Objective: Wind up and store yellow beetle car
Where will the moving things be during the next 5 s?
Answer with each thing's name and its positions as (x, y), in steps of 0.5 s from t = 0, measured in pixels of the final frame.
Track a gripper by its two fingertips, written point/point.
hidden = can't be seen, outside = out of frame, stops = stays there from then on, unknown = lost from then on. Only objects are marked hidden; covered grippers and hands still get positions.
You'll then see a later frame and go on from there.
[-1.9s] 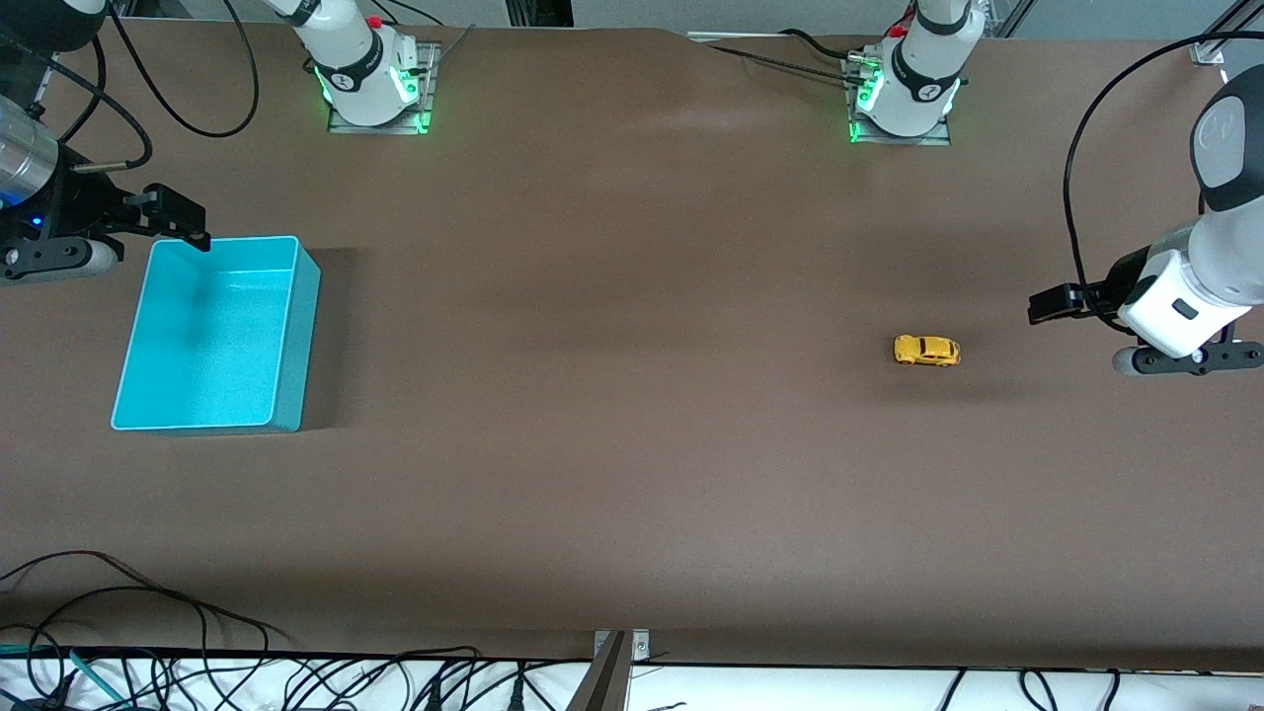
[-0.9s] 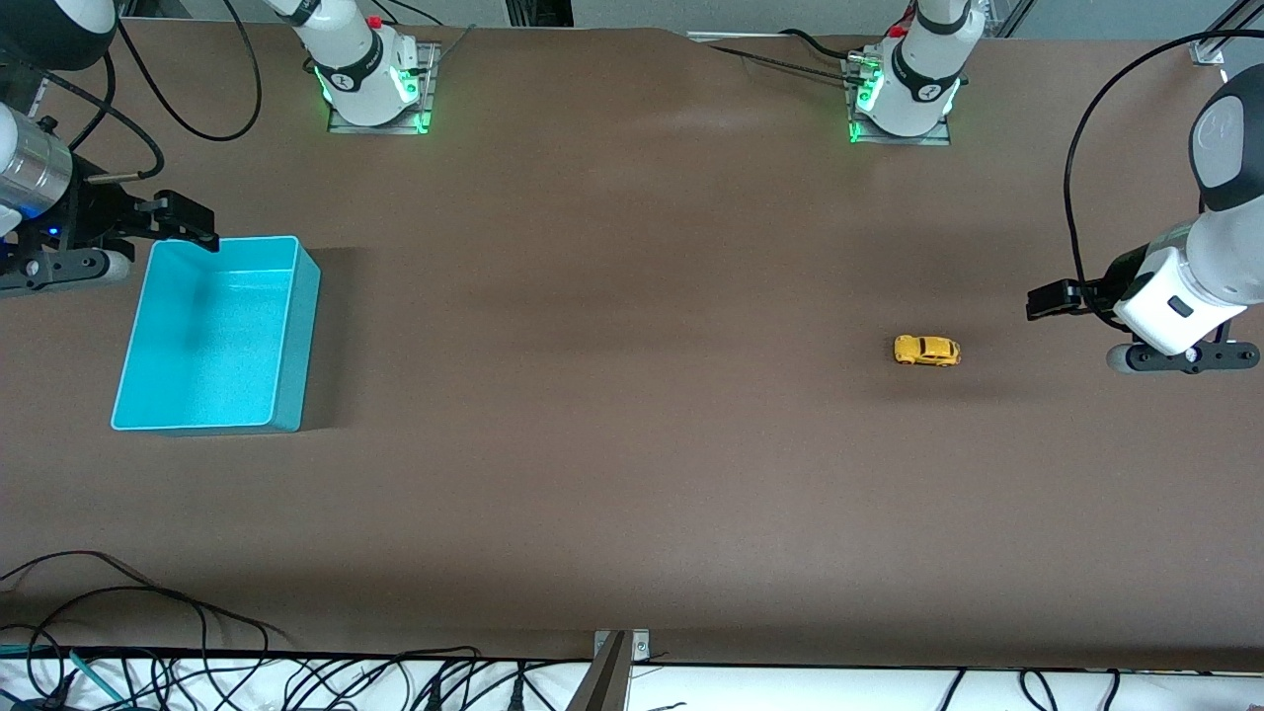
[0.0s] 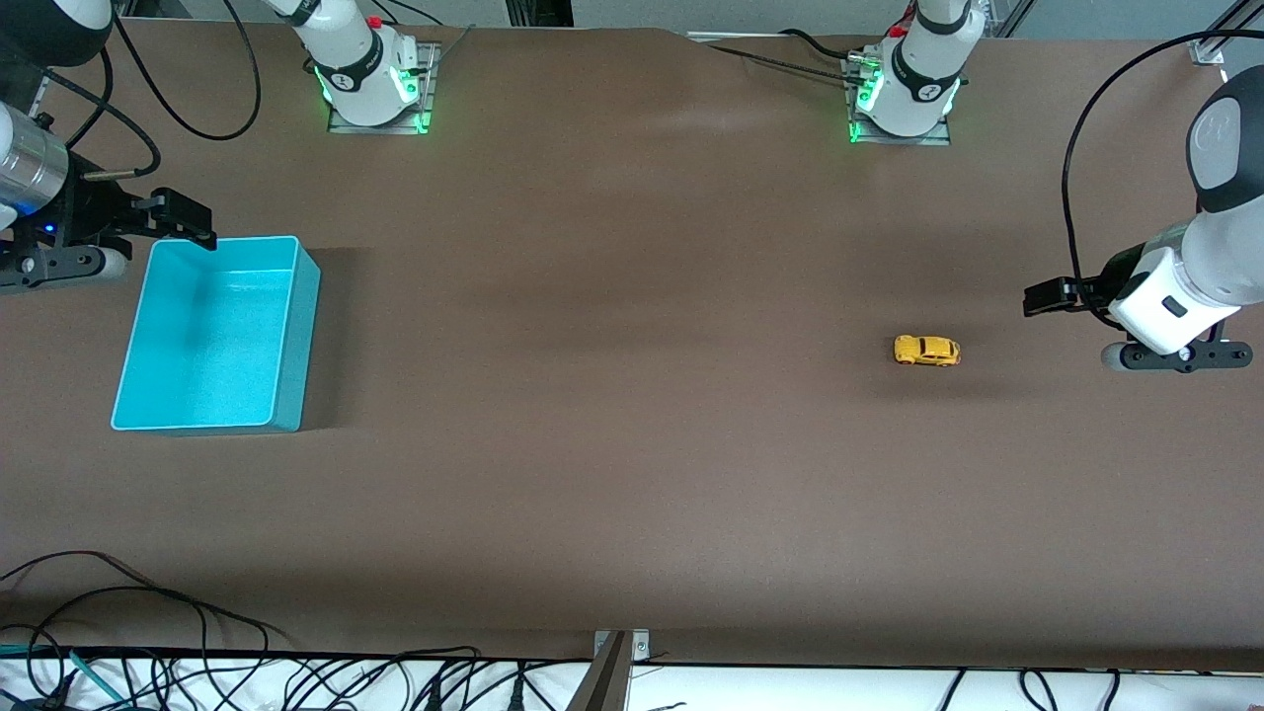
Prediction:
robot's left gripper: (1028, 308)/(1097, 307) (1027, 308)/(1097, 307) (1024, 311)/(1092, 303) (1015, 337)/(1066, 299) (993, 382)/(1007, 326) (970, 395)/(970, 341) (945, 385)/(945, 336) (936, 377)/(937, 331) (930, 368)/(930, 330) stops

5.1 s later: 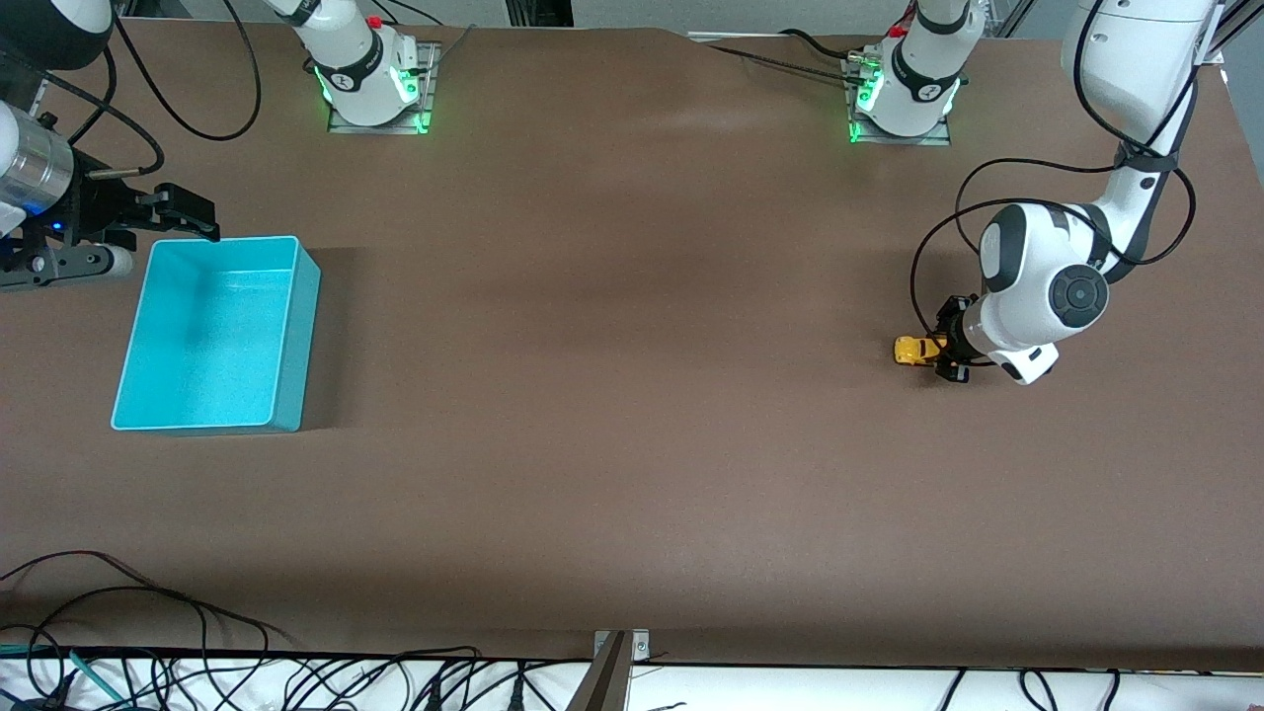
yellow beetle toy car: (926, 350) (878, 351) (857, 355) (874, 357) (913, 361) (951, 363) (974, 363) (979, 363) (927, 360) (769, 348) (571, 333)
robot's left gripper: (928, 361)/(928, 340) (884, 361)/(883, 340) (855, 365)/(854, 344) (873, 368)/(872, 347) (917, 372)/(916, 351) (952, 374)/(951, 353) (980, 375)/(980, 354) (984, 375)/(984, 354) (993, 385)/(993, 345) (995, 389)/(996, 339) (1001, 395)/(1016, 345)

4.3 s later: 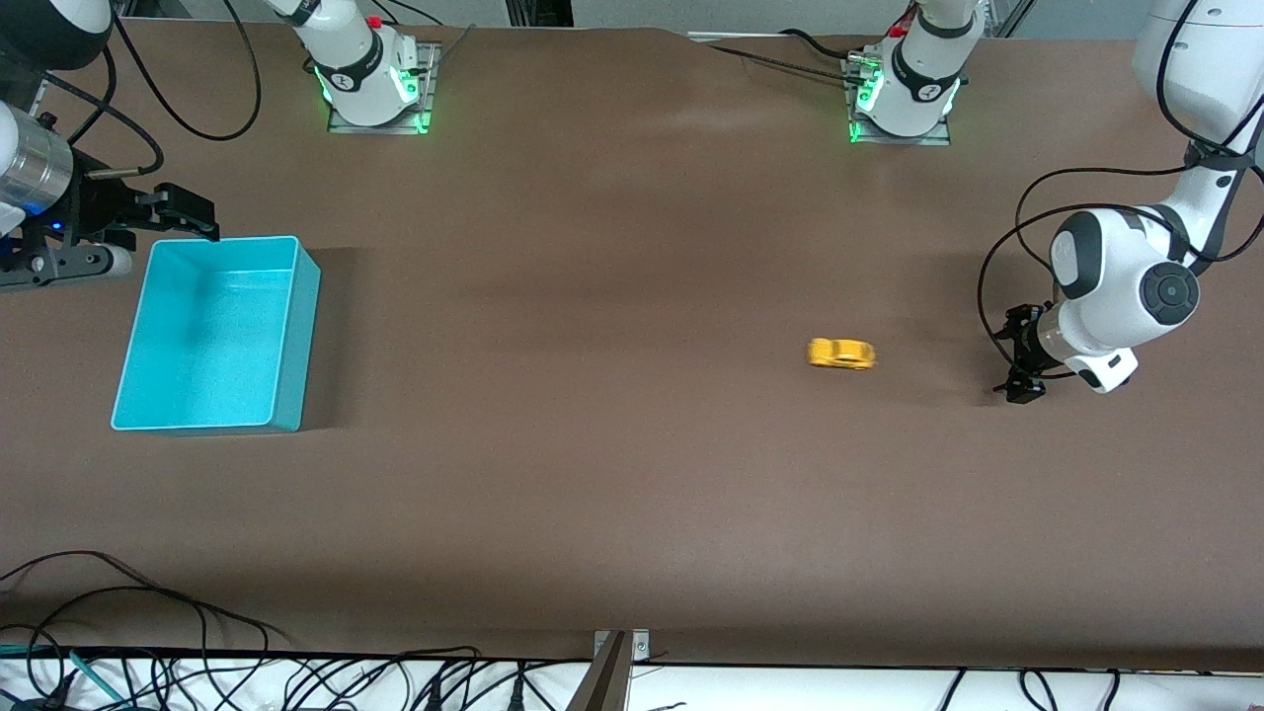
yellow beetle toy car: (841, 354) (643, 338) (445, 323) (375, 318) stops
robot's left gripper: (997, 390)/(996, 341) (994, 391)/(1003, 340) (1014, 391)/(1041, 343) (1013, 380)/(1059, 345) (1016, 370)/(1067, 340) stops
robot's right gripper: (137, 243)/(213, 234) (137, 242)/(212, 234) (137, 243)/(213, 235) (139, 245)/(215, 236) (153, 248)/(228, 238) (205, 278)/(278, 262) (290, 318)/(357, 295) (349, 348)/(403, 311) (333, 362)/(371, 315) (353, 341)/(381, 293) (346, 342)/(364, 293)

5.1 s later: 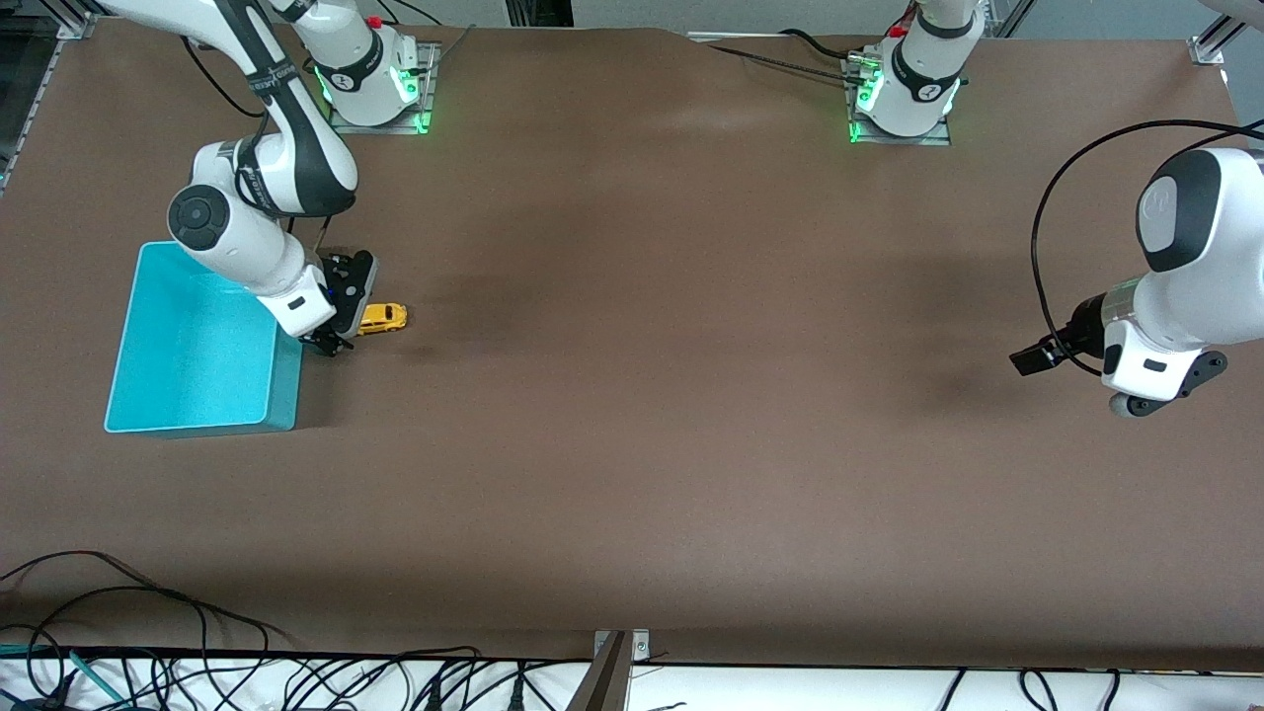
yellow beetle toy car: (375, 318) (375, 318) (375, 318) (374, 318) (373, 318) (371, 321) (357, 309) (332, 284) (287, 271) (225, 276) (223, 292)
robot's right gripper: (346, 345)/(363, 296) (363, 355)/(377, 307) (369, 352)/(383, 305) (357, 346)/(367, 300) (356, 342)/(366, 298) (361, 334)/(366, 311) (345, 324)/(350, 300) (317, 297)/(324, 271) (271, 285)/(275, 259) (217, 294)/(217, 268) (203, 309)/(201, 284)

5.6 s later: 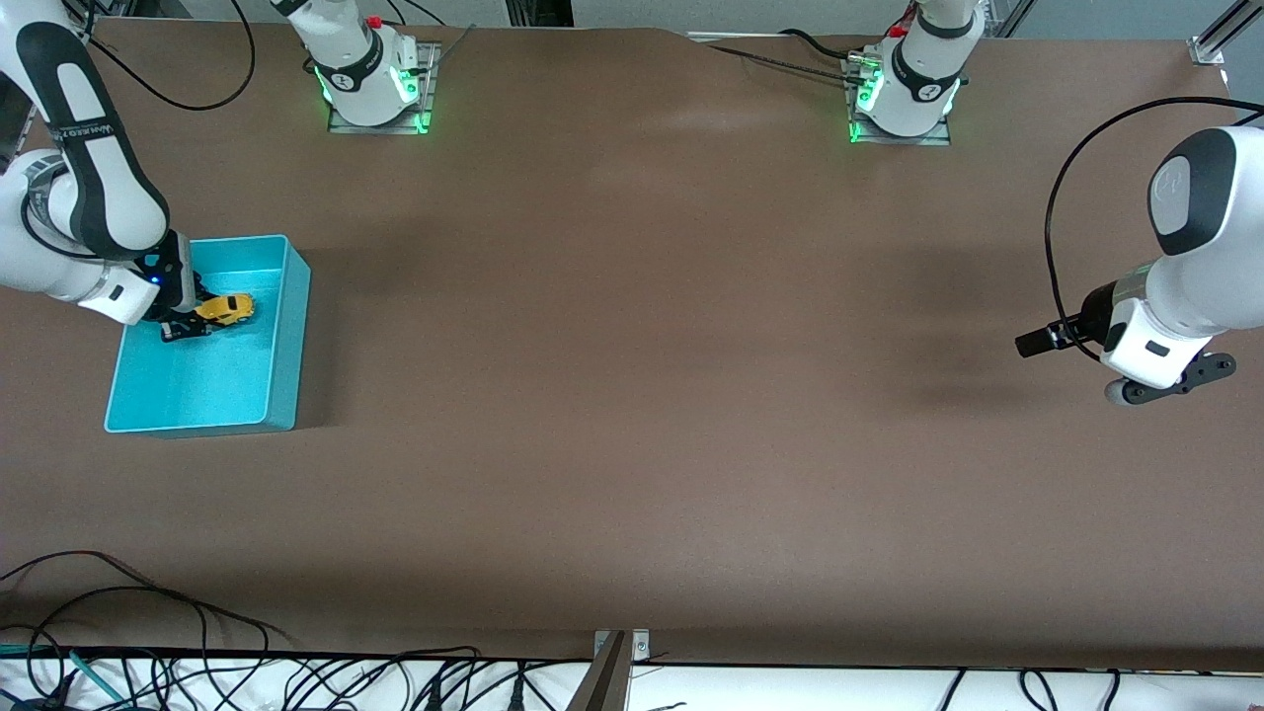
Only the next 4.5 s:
robot's right gripper: (218, 325)/(216, 302) (216, 325)/(213, 289) (205, 328)/(205, 279) (195, 331)/(212, 277) (184, 317)/(228, 270) (183, 280)/(247, 249) (185, 245)/(260, 226) (183, 273)/(261, 258) (204, 287)/(281, 278) (200, 292)/(277, 284)

